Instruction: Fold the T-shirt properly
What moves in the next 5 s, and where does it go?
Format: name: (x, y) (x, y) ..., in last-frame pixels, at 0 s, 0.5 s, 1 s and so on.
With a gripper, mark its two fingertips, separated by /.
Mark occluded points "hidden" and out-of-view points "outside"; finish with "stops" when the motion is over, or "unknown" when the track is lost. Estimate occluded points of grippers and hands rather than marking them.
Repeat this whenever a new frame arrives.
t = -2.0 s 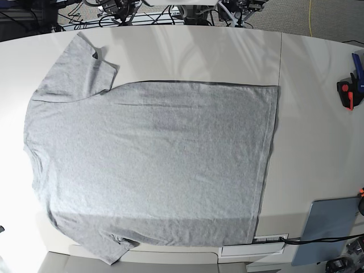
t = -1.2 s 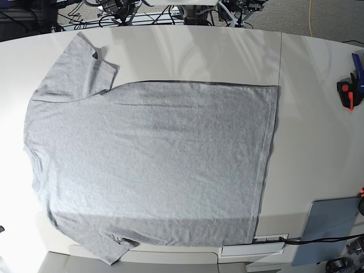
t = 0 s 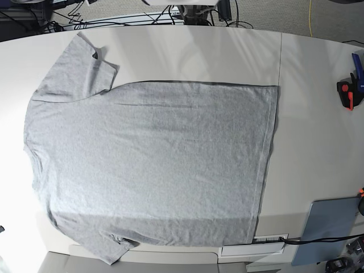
robot's left gripper: outside (289, 9)/(280, 6) (292, 54)/(285, 47) (265, 86)/(259, 75) (261, 98)/(257, 87) (269, 113)/(265, 103) (265, 104)/(264, 102) stops
robot's right gripper: outside (80, 8)/(78, 9) (80, 38)/(78, 39) (62, 57)/(60, 58) (59, 70)/(57, 71) (59, 70)/(57, 72) (59, 60)/(53, 65) (42, 66)/(36, 75) (53, 49)/(48, 59) (50, 54)/(45, 64) (68, 70)/(63, 79)

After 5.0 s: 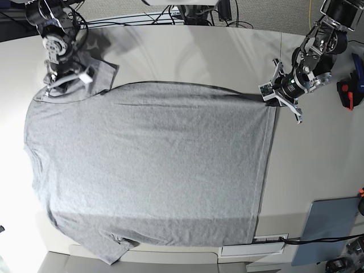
grey T-shirt: (146, 159) (146, 159) (146, 159) (148, 134) (152, 122) (152, 134) (151, 140) stops
robot's left gripper: (265, 101)/(264, 100) (265, 101)/(264, 99) (264, 99)/(263, 97) (267, 63)/(267, 61) (276, 44)/(276, 42) (285, 79)/(285, 78) (281, 97)/(280, 96) (282, 97)/(281, 97) (280, 99)/(279, 98) (283, 104)/(275, 96) (275, 98)/(273, 97)
robot's right gripper: (68, 72)/(63, 81) (67, 78)/(63, 86) (67, 78)/(66, 79) (61, 46)/(61, 47) (58, 30)/(58, 31) (50, 72)/(49, 73) (57, 102)/(56, 103) (63, 111)/(62, 112) (64, 115)/(63, 116) (66, 115)/(62, 119) (53, 112)/(53, 112)

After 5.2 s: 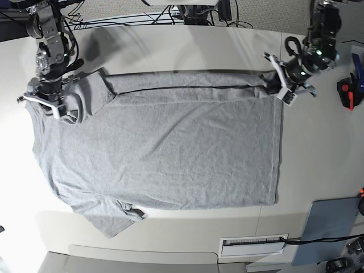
grey T-shirt: (151, 142) (151, 140) (151, 129) (152, 120) stops
robot's left gripper: (269, 94)/(268, 94) (262, 93)/(261, 93) (265, 76)/(264, 75) (283, 74)/(283, 74) (291, 82)/(286, 78) (317, 93)/(306, 84) (318, 120)/(305, 114) (294, 154)/(282, 149) (287, 195)/(276, 195) (289, 185)/(277, 186) (283, 182)/(272, 183)
robot's right gripper: (48, 104)/(47, 104) (51, 86)/(51, 86) (45, 68)/(45, 68) (45, 60)/(45, 60) (46, 60)/(45, 60) (44, 60)/(44, 60) (34, 96)/(30, 97) (42, 143)/(33, 143) (53, 159)/(44, 160) (59, 164)/(50, 166) (58, 158)/(49, 160)

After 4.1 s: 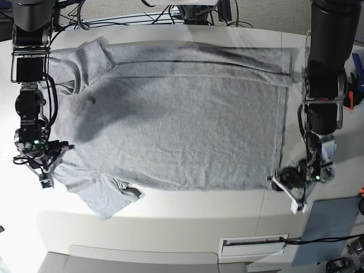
robot's left gripper: (286, 192)/(275, 192) (286, 184)/(275, 185) (283, 181)/(272, 182) (273, 180)/(262, 181) (266, 179)/(265, 179) (266, 179)/(264, 179) (265, 178)/(264, 178) stops
robot's right gripper: (56, 158)/(47, 159) (59, 164)/(50, 166) (58, 158)/(49, 160) (58, 158)/(49, 160) (65, 171)/(51, 175) (54, 180)/(39, 180) (60, 170)/(44, 171) (52, 159)/(37, 159) (53, 155)/(45, 155) (42, 149)/(41, 149) (43, 144)/(38, 144)

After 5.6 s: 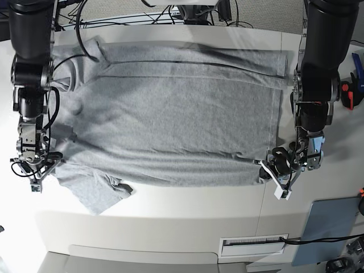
grey T-shirt: (150, 118) (150, 118) (150, 118) (150, 117) (151, 117) (152, 115) (152, 107) (152, 96) (152, 89) (151, 98) (152, 93)
robot's left gripper: (263, 175)/(262, 175) (263, 175)/(262, 174) (263, 175)/(262, 174) (263, 174)/(262, 174) (264, 178)/(263, 177) (274, 185)/(273, 185) (277, 168)/(276, 168) (278, 145)/(277, 144) (277, 122)/(276, 122) (283, 161)/(282, 160) (280, 137)/(279, 137)
robot's right gripper: (49, 166)/(38, 166) (48, 158)/(37, 157) (45, 155)/(34, 154) (45, 150)/(43, 150) (34, 154)/(33, 154) (32, 167)/(31, 167) (22, 150)/(20, 150) (14, 128)/(13, 128) (11, 105)/(10, 104) (6, 149)/(5, 149) (20, 114)/(19, 114)

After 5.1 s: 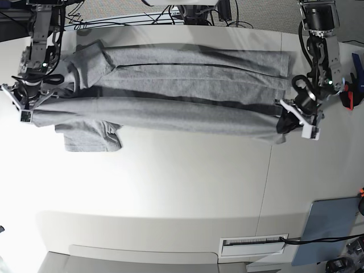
robot's left gripper: (281, 135)/(280, 135) (284, 117)/(283, 117) (289, 115)/(279, 113) stops
robot's right gripper: (24, 109)/(23, 109) (26, 102)/(25, 102) (25, 103)/(18, 102) (44, 138)/(36, 137) (75, 141)/(67, 140) (72, 142)/(71, 142) (78, 138)/(78, 138) (94, 84)/(94, 84) (101, 66)/(101, 66) (112, 60)/(106, 65) (114, 74)/(103, 81)

